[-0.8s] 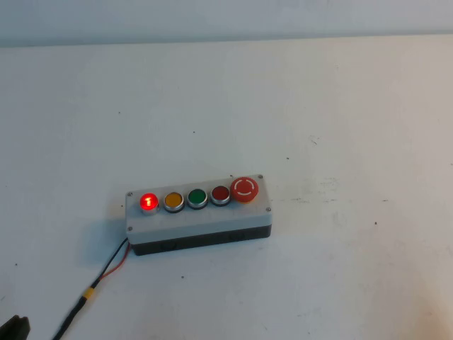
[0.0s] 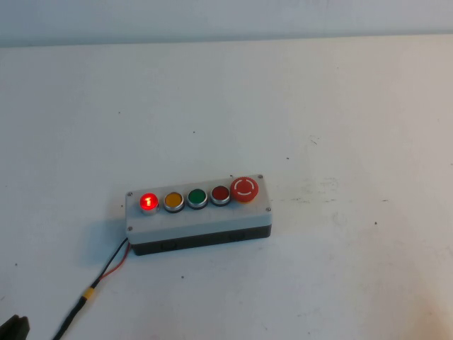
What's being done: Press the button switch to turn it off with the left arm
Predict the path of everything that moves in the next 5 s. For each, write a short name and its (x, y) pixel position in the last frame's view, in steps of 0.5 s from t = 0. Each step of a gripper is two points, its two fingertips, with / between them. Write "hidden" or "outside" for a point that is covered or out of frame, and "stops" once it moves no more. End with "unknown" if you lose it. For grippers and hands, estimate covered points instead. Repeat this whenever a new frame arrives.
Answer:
robot's left gripper: (23, 323)/(23, 323) (15, 288)/(15, 288) (40, 268)/(40, 268) (73, 249)/(73, 249) (107, 166)/(107, 166) (148, 169)/(148, 169) (150, 194)/(150, 194) (150, 195)/(150, 195) (151, 197)/(151, 197) (151, 198)/(151, 198) (109, 141)/(109, 141)

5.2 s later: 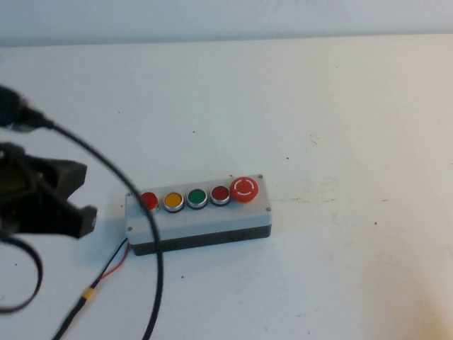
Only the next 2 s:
robot's left gripper: (80, 174)/(80, 174) (46, 244)/(46, 244) (24, 234)/(24, 234) (2, 285)/(2, 285) (28, 324)/(28, 324)

